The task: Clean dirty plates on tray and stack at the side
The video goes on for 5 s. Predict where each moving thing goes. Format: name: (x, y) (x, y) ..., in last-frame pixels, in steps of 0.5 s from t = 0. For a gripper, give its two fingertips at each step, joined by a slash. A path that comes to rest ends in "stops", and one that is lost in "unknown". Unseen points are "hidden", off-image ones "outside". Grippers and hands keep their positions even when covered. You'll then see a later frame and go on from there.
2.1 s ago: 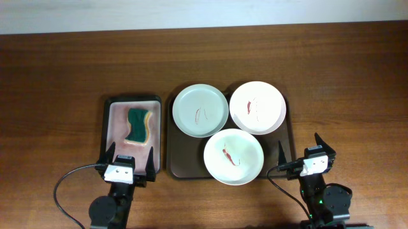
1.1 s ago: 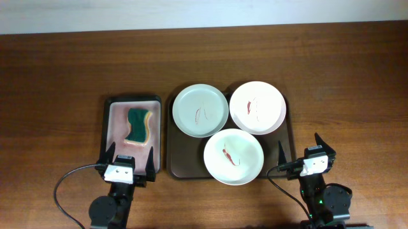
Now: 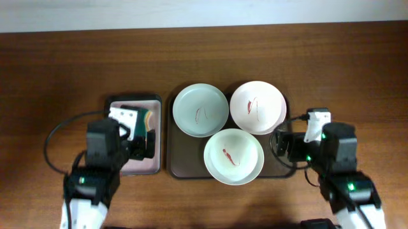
green and yellow sponge: (138, 126) (138, 126) (139, 127) (142, 132) (144, 136) (146, 137) (142, 136) hidden hidden (144, 132) (150, 137)
robot's left gripper: (121, 126)/(154, 131) (122, 113)/(155, 116) (130, 125)/(150, 126) (140, 131)/(140, 131) (144, 138)/(145, 138) (145, 138)/(145, 138) (133, 137)/(134, 137) (122, 128)/(122, 128) (123, 128)/(123, 128) (144, 130)/(144, 129) (147, 139)/(147, 139)
robot's right gripper: (276, 132)/(307, 131) (268, 129)/(297, 128) (268, 129)/(297, 128) (267, 132)/(294, 133) (256, 157)/(262, 157) (254, 157)/(254, 157) stops

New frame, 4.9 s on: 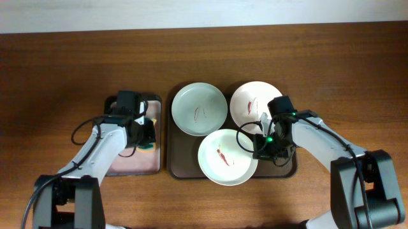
green and yellow sponge: (147, 135) (164, 138) (197, 135) (233, 151) (215, 148) (162, 126) (147, 135) stops
white plate: (228, 157) (228, 157) (228, 157) (227, 157) (227, 157) (228, 158) (255, 130) (246, 116) (250, 104) (282, 106) (314, 117)
robot's left gripper: (145, 136)/(145, 136) (157, 143)/(157, 143) (203, 139)/(204, 139) (238, 157)/(238, 157) (213, 151)/(213, 150) (161, 127)/(161, 127) (146, 136)/(146, 136) stops
robot's right gripper: (254, 157)/(254, 157) (254, 157)/(254, 157) (254, 157)/(254, 157) (254, 157)/(254, 157) (254, 159)/(254, 159) (255, 159)/(255, 159) (285, 129)/(285, 129) (270, 112)/(270, 112) (267, 109)/(267, 109) (335, 118)/(335, 118) (346, 130)/(355, 139)

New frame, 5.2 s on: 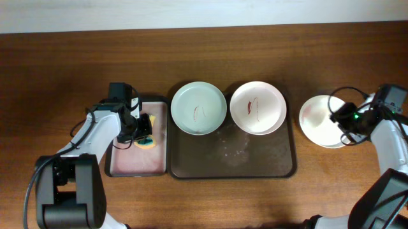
green and yellow sponge: (145, 132) (145, 132) (145, 132) (145, 132) (145, 132) (167, 125) (187, 123) (196, 128) (196, 137) (196, 134) (171, 129)
pale blue plate: (199, 108) (199, 108) (200, 117) (203, 134) (204, 136) (204, 134) (204, 134) (204, 134) stops
robot's left gripper: (145, 133)/(145, 133) (145, 133)/(145, 133) (145, 133)/(145, 133) (145, 133)/(145, 133) (145, 133)/(145, 133) (154, 117)/(155, 117) (208, 134)/(208, 134) (201, 131)/(201, 131) (205, 145)/(205, 145) (195, 134)/(195, 134) (178, 136)/(179, 136)
robot's right gripper: (329, 114)/(340, 126) (238, 107)/(253, 108) (217, 123)/(224, 124) (223, 155)/(228, 156) (231, 134)/(231, 134) (231, 136)/(231, 136) (230, 137)/(231, 137) (231, 137)/(231, 137) (230, 140)/(230, 140) (230, 138)/(230, 138) (229, 141)/(231, 141)

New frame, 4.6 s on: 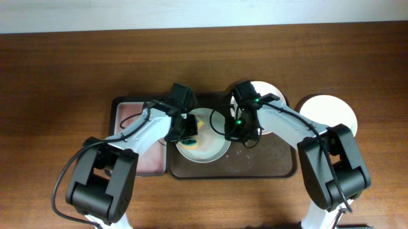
green and yellow sponge: (191, 133) (165, 128) (145, 125) (141, 129) stops
pale blue plate: (203, 135) (206, 137) (214, 133) (227, 109) (219, 99) (234, 90) (278, 83) (335, 92) (341, 106) (332, 119) (329, 121)
robot's left gripper: (188, 135)/(189, 135) (171, 130)/(172, 130) (141, 122)/(141, 122) (131, 129)/(148, 127) (127, 121)/(150, 118) (137, 120)/(142, 119) (128, 119)/(149, 117) (133, 137)/(151, 135) (138, 140)/(139, 140) (131, 135)/(156, 131) (133, 134)/(159, 130)
robot's right gripper: (230, 139)/(230, 139) (230, 141)/(231, 141) (241, 127)/(241, 127) (254, 105)/(254, 105) (243, 96)/(243, 96) (250, 94)/(250, 94) (309, 90)/(309, 90) (372, 116)/(372, 116) (366, 121)/(366, 121) (352, 118)/(357, 124) (288, 113)/(300, 118)

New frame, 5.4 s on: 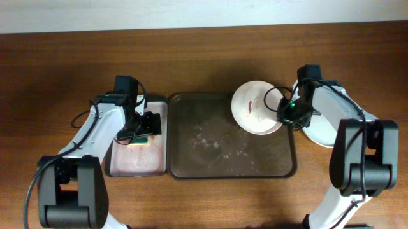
green and yellow sponge: (140, 130) (140, 130) (140, 130) (140, 130) (140, 130) (140, 125) hidden hidden (145, 126) (170, 119) (199, 121)
pale pink plate: (259, 107) (240, 124) (232, 126) (232, 124) (232, 124) (232, 124) (232, 124) (232, 124) (228, 127) (223, 131) (221, 133)
robot's left gripper: (133, 134)/(159, 130) (133, 134)/(159, 130) (131, 133)/(157, 129) (123, 128)/(149, 123) (137, 131)/(138, 131) (139, 122)/(139, 122) (130, 113)/(130, 113) (128, 115)/(128, 115) (135, 115)/(135, 115) (154, 122)/(154, 122) (213, 119)/(213, 119)
robot's right gripper: (278, 121)/(283, 123) (259, 139)/(261, 140) (260, 126)/(261, 126) (258, 129)/(258, 129) (258, 129)/(258, 129) (258, 129)/(258, 130) (258, 129)/(258, 130) (258, 129)/(258, 129) (257, 130)/(257, 130) (248, 134)/(248, 134) (248, 134)/(248, 134)

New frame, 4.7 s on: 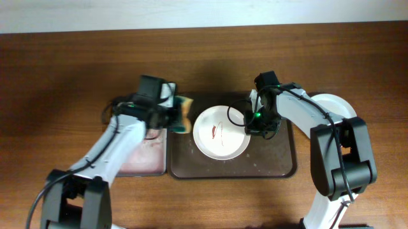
green and yellow sponge: (182, 115) (208, 125) (210, 130) (219, 133) (218, 118) (213, 122) (176, 121) (152, 126) (148, 128) stops
pale pink plate: (221, 132) (222, 133) (220, 135) (220, 135) (220, 133) (220, 137) (221, 138) (239, 120) (240, 107) (237, 98) (237, 97)
robot's left gripper: (182, 116)/(182, 116) (221, 125)/(221, 125) (210, 135)/(210, 135) (226, 131)/(226, 131) (214, 126)/(214, 126) (216, 122)/(216, 122) (178, 122)/(178, 122) (146, 125)/(146, 125) (136, 131)/(153, 127) (134, 116)/(154, 112) (146, 115)/(146, 115)
robot's right gripper: (248, 134)/(248, 134) (248, 134)/(248, 134) (246, 134)/(246, 134) (246, 134)/(247, 134) (246, 134)/(247, 134) (247, 135)/(247, 135) (248, 136)/(248, 136) (262, 119)/(262, 119) (267, 106)/(267, 106) (260, 100)/(260, 100) (260, 99)/(260, 99)

